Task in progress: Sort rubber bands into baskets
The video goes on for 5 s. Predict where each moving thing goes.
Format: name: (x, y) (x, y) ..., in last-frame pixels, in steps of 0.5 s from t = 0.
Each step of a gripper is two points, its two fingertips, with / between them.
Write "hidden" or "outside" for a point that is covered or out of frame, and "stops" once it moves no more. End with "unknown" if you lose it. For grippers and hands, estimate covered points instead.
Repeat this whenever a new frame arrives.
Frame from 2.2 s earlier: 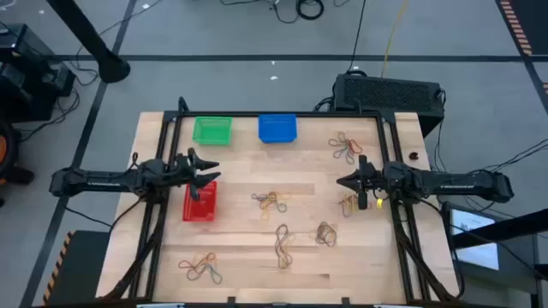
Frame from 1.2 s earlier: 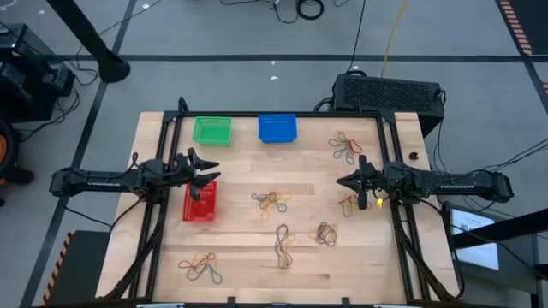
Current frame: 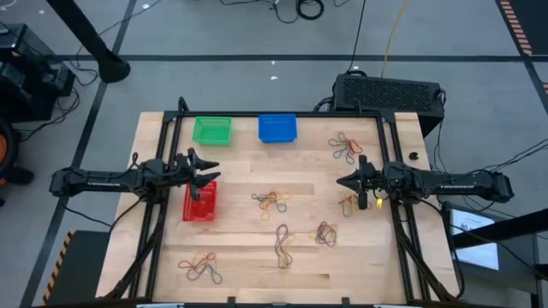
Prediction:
yellow rubber band: (274, 199) (274, 199) (274, 199) (274, 199) (274, 199) (274, 199) (274, 199) (274, 199) (272, 197) (263, 193) (263, 174)
robot's left gripper: (220, 165)/(221, 174) (220, 165)/(221, 174) (218, 159)/(219, 164) (225, 166)/(226, 173) (247, 186)/(247, 195) (269, 188)/(270, 198) (271, 182)/(274, 191) (273, 187)/(275, 193) (277, 185)/(277, 185) (268, 182)/(268, 183) (265, 183)/(265, 184)
robot's right gripper: (336, 181)/(336, 181) (336, 181)/(336, 181) (337, 174)/(337, 174) (342, 175)/(342, 175) (318, 191)/(318, 191) (296, 217)/(296, 217) (296, 211)/(296, 211) stops

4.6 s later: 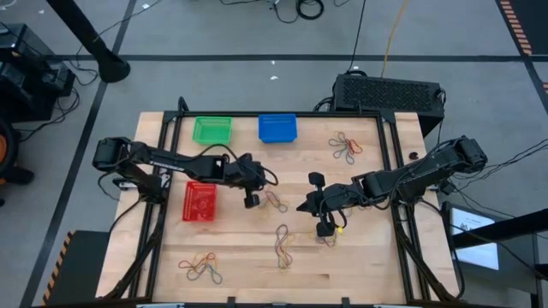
yellow rubber band: (261, 192) (264, 170) (266, 147) (269, 124) (276, 124) (280, 125) (277, 129) stops
robot's left gripper: (265, 183)/(265, 183) (265, 183)/(265, 184) (267, 160)/(267, 160) (268, 123)/(268, 123) (278, 121)/(278, 121) (273, 119)/(275, 121) (266, 129)/(268, 132) (267, 178)/(266, 183) (270, 192)/(269, 198) (267, 197)/(265, 202) (267, 198)/(265, 203)
robot's right gripper: (296, 209)/(296, 209) (296, 209)/(296, 209) (296, 208)/(296, 208) (294, 197)/(294, 197) (294, 194)/(294, 194) (294, 194)/(294, 194) (294, 194)/(294, 194) (304, 210)/(304, 210) (336, 197)/(336, 197) (345, 193)/(346, 192) (347, 196)/(354, 192)

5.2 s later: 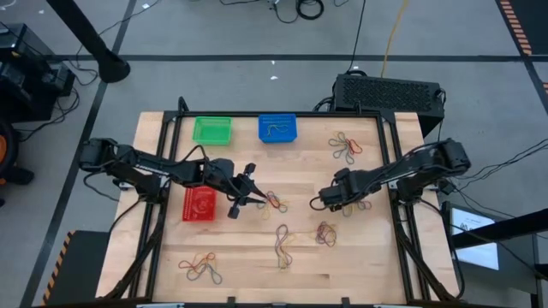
yellow rubber band: (348, 205) (348, 205) (342, 205) (336, 204) (300, 209) (282, 210) (277, 209) (274, 189) (271, 170) (275, 132) (279, 125)
robot's left gripper: (267, 198)/(265, 203) (267, 198)/(265, 203) (267, 198)/(265, 203) (267, 198)/(265, 203) (274, 199)/(272, 204) (282, 199)/(277, 215) (285, 206)/(280, 221) (283, 206)/(283, 206) (272, 171)/(272, 171) (281, 117)/(281, 117) (284, 119)/(285, 120)
robot's right gripper: (348, 196)/(355, 193) (352, 198)/(357, 196) (353, 193)/(353, 193) (339, 175)/(339, 175) (288, 187)/(288, 187) (278, 199)/(278, 199) (275, 196)/(275, 196) (277, 196)/(277, 196) (296, 195)/(299, 188) (305, 191)/(309, 184) (306, 194)/(309, 187)

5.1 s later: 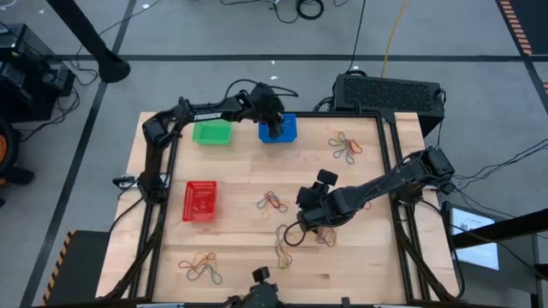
yellow rubber band: (205, 262) (205, 262) (205, 262) (205, 262) (205, 262) hidden hidden (211, 250) (237, 195) (263, 140) (271, 123)
red rubber band: (197, 262) (197, 262) (197, 262) (197, 262) (197, 262) hidden hidden (202, 260) (205, 254) (209, 248) (210, 246)
robot's left gripper: (282, 119)/(284, 122) (265, 120)/(268, 126) (239, 170)/(240, 176) (213, 224)/(213, 232) (204, 250)/(202, 258) (202, 252)/(198, 260) (198, 256)/(198, 256) (212, 240)/(212, 240) (234, 187)/(234, 187) (266, 128)/(266, 128) (269, 107)/(269, 107)
robot's right gripper: (307, 195)/(310, 188) (307, 195)/(310, 187) (306, 196)/(309, 188) (302, 199)/(305, 192) (297, 201)/(300, 193) (294, 199)/(297, 192) (294, 198)/(297, 191) (294, 199)/(297, 191) (294, 198)/(297, 191) (301, 177)/(304, 171) (311, 152)/(311, 152)

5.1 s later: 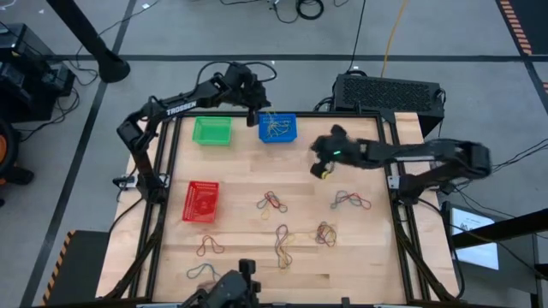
yellow rubber band: (271, 121) (276, 123) (278, 126) stops
yellow rubber band: (285, 251) (285, 251) (285, 251) (285, 251) (285, 251) (285, 251) (285, 251) (285, 251) (285, 251) (282, 246) (275, 163)
robot's left gripper: (270, 105)/(270, 105) (279, 115)/(279, 115) (272, 113)/(272, 118) (267, 147)/(267, 152) (277, 206)/(274, 212) (293, 226)/(290, 233) (293, 233)/(291, 240) (294, 228)/(292, 235) (290, 232)/(290, 234) (293, 219)/(293, 220) (280, 135)/(280, 135)
robot's right gripper: (311, 148)/(311, 148) (315, 152)/(315, 152) (312, 162)/(312, 162) stops

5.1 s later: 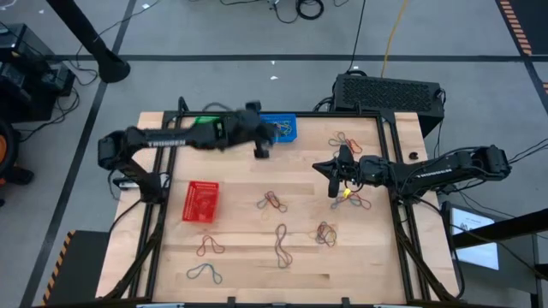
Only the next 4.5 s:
yellow rubber band: (274, 146) (275, 138) (276, 130) stops
tangle of coloured rubber bands: (345, 147) (345, 147) (345, 147) (345, 147) (345, 147) (345, 147) (345, 147) (344, 148) (344, 148) (327, 148)
robot's left gripper: (276, 124)/(276, 124) (274, 112)/(274, 112) (274, 119)/(275, 121) (264, 122)/(265, 126) (258, 148)/(259, 151) (259, 169)/(259, 172) stops
robot's right gripper: (312, 165)/(312, 165) (312, 165)/(312, 165) (312, 165)/(312, 165) (312, 165)/(312, 165) (311, 167)/(311, 167) (335, 139)/(335, 138) (331, 150)/(336, 145) (336, 145)/(341, 140) (338, 143)/(338, 143) (324, 122)/(324, 122)

